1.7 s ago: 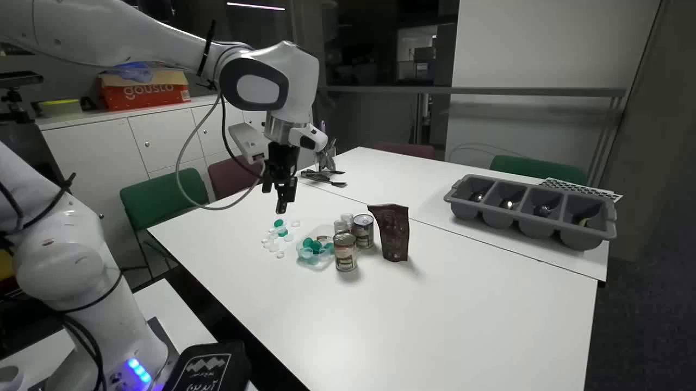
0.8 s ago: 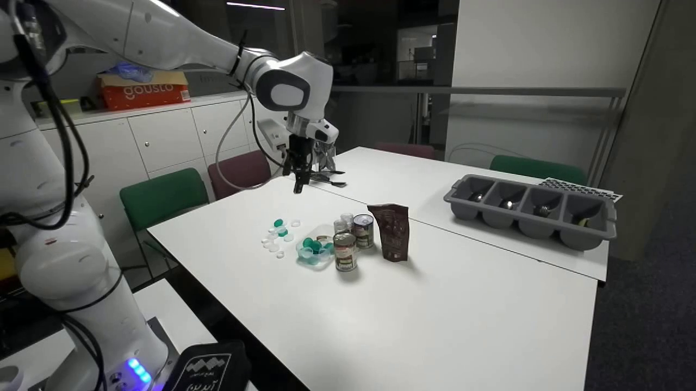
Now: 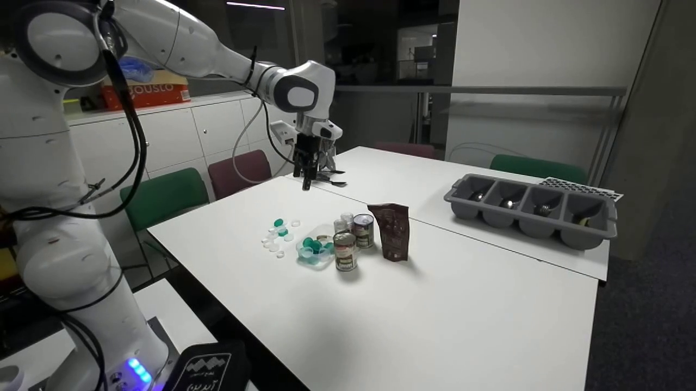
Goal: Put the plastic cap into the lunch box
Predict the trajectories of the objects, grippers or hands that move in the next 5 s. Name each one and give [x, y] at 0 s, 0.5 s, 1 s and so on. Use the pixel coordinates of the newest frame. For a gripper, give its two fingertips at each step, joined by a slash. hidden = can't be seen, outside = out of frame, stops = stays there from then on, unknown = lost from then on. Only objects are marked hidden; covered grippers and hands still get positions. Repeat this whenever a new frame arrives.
gripper: [306, 191]/[298, 179] [301, 202]/[292, 191] [294, 210]/[285, 200] [298, 215]/[286, 210] [304, 216]/[291, 212] [307, 220]/[294, 218] [307, 226]/[293, 227] [302, 226]/[289, 226] [302, 226]/[288, 227] [295, 223]/[281, 223] [294, 225]/[279, 224]

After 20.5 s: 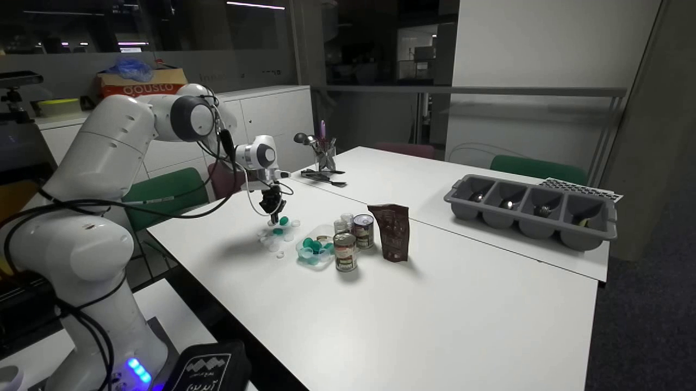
clear plastic cap: [268, 244] [259, 248] [186, 276] hidden hidden hidden hidden hidden hidden hidden hidden
gripper: [276, 223]/[276, 223] [277, 224]/[277, 224] [276, 231]/[276, 230] [272, 226]/[272, 225] [274, 222]/[274, 221] [281, 221]/[281, 221] [289, 220]/[289, 219] [298, 227]/[299, 227] [303, 228]/[307, 223] [287, 227]/[295, 211] [247, 224]/[253, 206]

